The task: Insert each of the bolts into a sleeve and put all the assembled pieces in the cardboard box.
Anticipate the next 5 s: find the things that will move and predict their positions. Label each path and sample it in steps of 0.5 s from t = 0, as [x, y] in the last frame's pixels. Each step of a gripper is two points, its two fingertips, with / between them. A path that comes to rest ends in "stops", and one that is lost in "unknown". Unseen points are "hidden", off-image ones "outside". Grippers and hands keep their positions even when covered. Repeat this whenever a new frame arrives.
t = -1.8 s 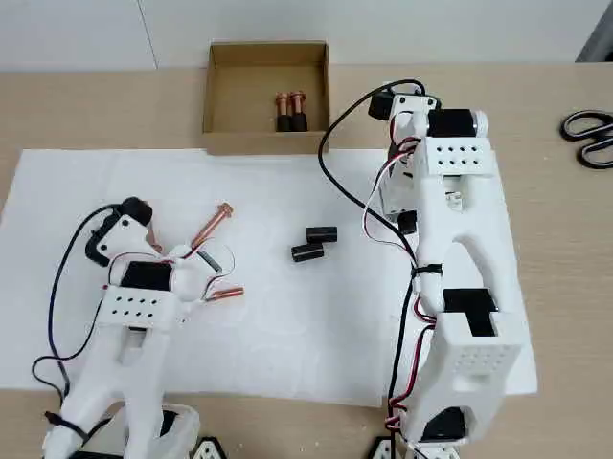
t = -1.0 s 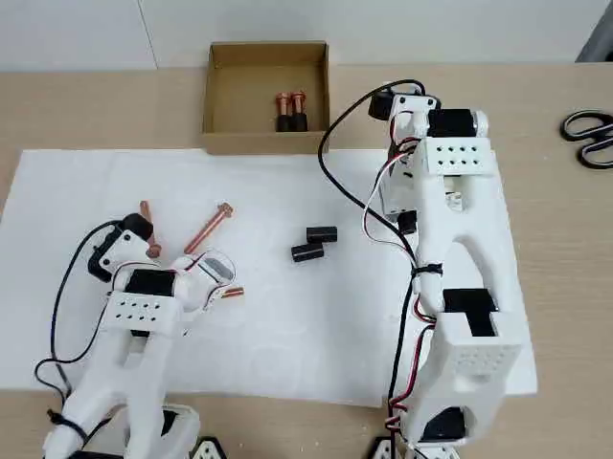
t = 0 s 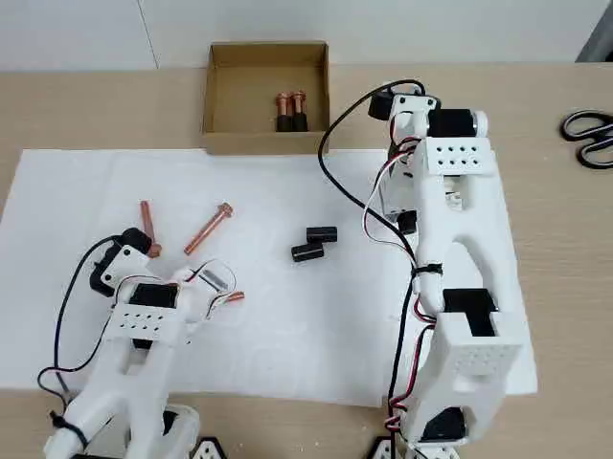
copper bolt: [216, 302] [211, 317] [209, 299] [189, 279] [189, 300] [189, 321] [189, 325] [188, 325] [182, 304] [168, 255] [147, 210]
left gripper: [194, 314]/[200, 295] [193, 312]/[202, 303] [193, 293]/[201, 284] [179, 267]/[193, 264] [181, 284]/[197, 285] [183, 302]/[200, 306] [184, 304]/[207, 311] [186, 303]/[205, 310] [182, 283]/[196, 287] [167, 232]/[182, 236] [136, 192]/[156, 190]
right gripper: [406, 230]/[408, 212] [406, 230]/[408, 212] [406, 230]/[408, 212] [406, 230]/[408, 212] [406, 230]/[408, 212] [406, 230]/[408, 212] [406, 230]/[408, 212] [406, 230]/[408, 212] [408, 220]/[414, 204] [412, 193]/[428, 185] [395, 213]/[415, 205]

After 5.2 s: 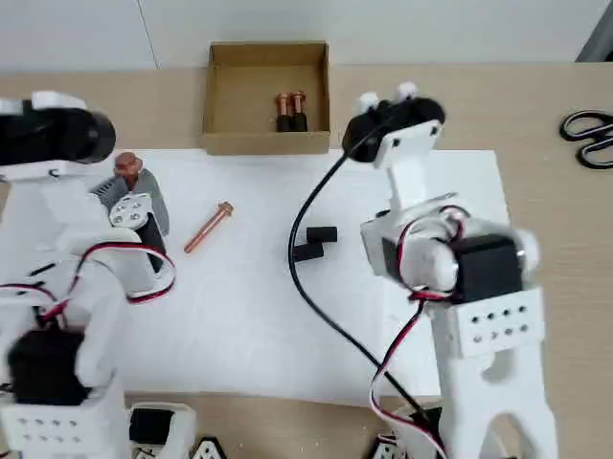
copper bolt: [137, 193] [166, 208] [194, 223] [233, 229] [260, 226] [270, 235] [273, 243] [275, 250] [274, 265] [277, 275] [280, 276]
black sleeve: hidden hidden [294, 271] [286, 275] [284, 279] [284, 280] [284, 281] [284, 281] hidden hidden hidden
left gripper: [119, 178]/[143, 172] [149, 193]/[171, 187] [179, 209]/[200, 202] [216, 212]/[238, 206] [243, 208]/[264, 203] [253, 217]/[274, 213] [257, 225]/[278, 222] [259, 233]/[280, 230] [259, 252]/[280, 249] [262, 263]/[284, 263] [264, 265]/[289, 263]
right gripper: [382, 233]/[402, 224] [342, 253]/[361, 242] [302, 273]/[320, 260] [277, 283]/[296, 269] stops

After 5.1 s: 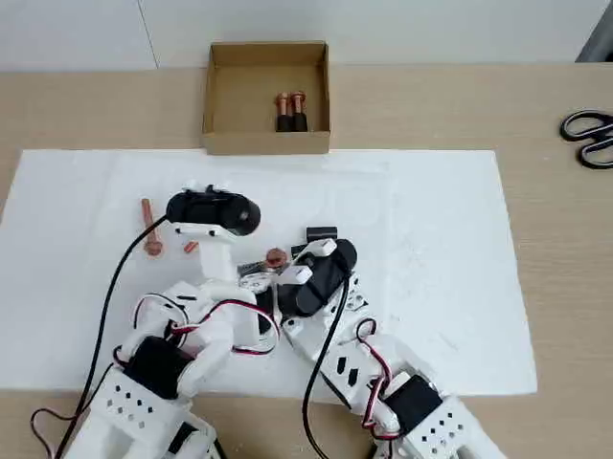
copper bolt: [281, 276] hidden [301, 273] [290, 146] hidden hidden hidden hidden hidden [288, 109] [288, 109]
black sleeve: hidden hidden [302, 278] [292, 151] hidden hidden hidden hidden hidden [287, 115] [287, 115]
assembled bolt and sleeve: [284, 112] [284, 112] [284, 112] hidden hidden hidden hidden hidden hidden [304, 112] [304, 112]
left gripper: [264, 265]/[290, 262] [248, 257]/[290, 261] [178, 272]/[225, 264] [131, 274]/[180, 266] [112, 274]/[162, 267] [112, 274]/[162, 267] [112, 274]/[162, 267] [112, 274]/[162, 267] [112, 274]/[162, 267] [112, 274]/[162, 267] [99, 273]/[150, 264]
right gripper: [275, 287]/[294, 273] [275, 287]/[294, 273] [293, 282]/[312, 270] [282, 157]/[302, 147] [259, 86]/[278, 79] [248, 88]/[266, 81] [257, 95]/[284, 87] [267, 92]/[306, 81] [279, 81]/[320, 70] [306, 104]/[344, 96] [327, 132]/[364, 125]

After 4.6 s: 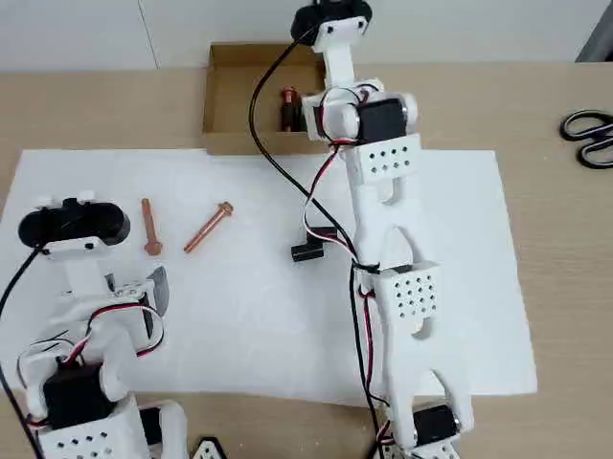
black sleeve: [307, 252] [307, 252] [307, 252] [307, 252] [307, 252] hidden hidden hidden [330, 235] [339, 235] [358, 231]
left gripper: [112, 274]/[162, 267] [96, 273]/[147, 263] [80, 271]/[132, 260] [74, 271]/[125, 258] [74, 271]/[125, 258] [74, 271]/[125, 258] [74, 271]/[125, 258] [74, 271]/[125, 258] [74, 271]/[125, 258] [114, 262]/[161, 257] [160, 236]/[197, 246]
right gripper: [312, 111]/[350, 103] [331, 138]/[368, 130] [350, 164]/[386, 157] [346, 207]/[381, 195] [321, 264]/[337, 236] [310, 271]/[313, 237] [309, 261]/[308, 236] [311, 257]/[306, 240] [331, 244]/[325, 228] [340, 244]/[335, 227] [359, 239]/[355, 222]

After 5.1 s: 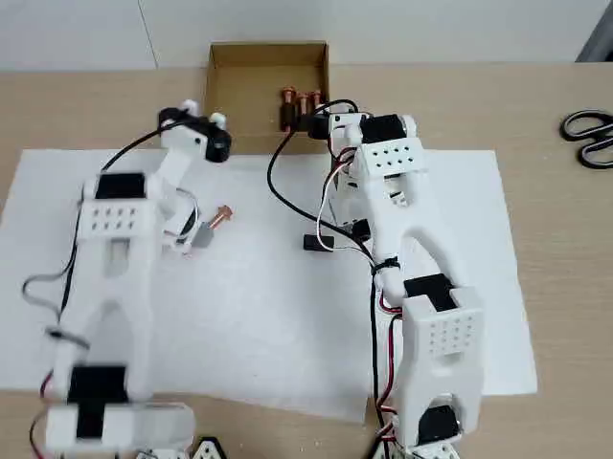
copper bolt: [207, 229] [207, 229] [206, 227] [205, 225] hidden hidden hidden hidden [191, 146] [174, 167] [173, 197]
left gripper: [170, 229]/[204, 243] [182, 210]/[209, 228] [192, 209]/[215, 225] [198, 208]/[218, 222] [201, 209]/[217, 221] [203, 209]/[217, 219] [201, 183]/[215, 192] [197, 149]/[213, 157] [190, 125]/[207, 132] [167, 140]/[188, 143] [162, 167]/[184, 165]
right gripper: [363, 238]/[359, 221] [363, 238]/[359, 221] [363, 238]/[359, 221] [363, 238]/[359, 221] [363, 238]/[359, 221] [363, 238]/[359, 221] [368, 221]/[371, 207] [374, 200]/[385, 189] [378, 192]/[396, 183] [375, 232]/[394, 222] [363, 228]/[382, 219]

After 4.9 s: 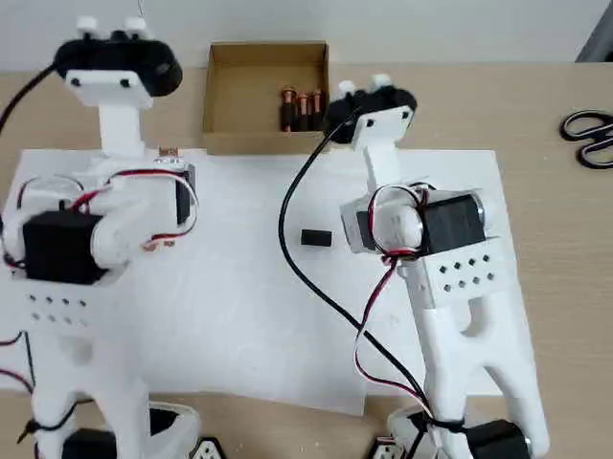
copper bolt: [169, 196] [192, 202] [213, 203] [237, 200] [280, 209] [297, 209] [304, 211] [304, 215] [304, 224] [308, 243] [309, 249]
black sleeve: hidden hidden [329, 225] [319, 251] [310, 262] [312, 263] [312, 263] [312, 263] [312, 264] hidden hidden
left gripper: [158, 164]/[180, 164] [179, 175]/[201, 173] [198, 180]/[220, 175] [221, 178]/[243, 171] [267, 186]/[289, 183] [283, 185]/[306, 182] [290, 186]/[313, 183] [290, 190]/[313, 188] [290, 199]/[313, 197] [297, 222]/[320, 224] [298, 230]/[321, 232]
right gripper: [369, 229]/[388, 220] [340, 227]/[360, 216] [318, 236]/[339, 224] [307, 257]/[328, 247] [298, 269]/[320, 258] stops

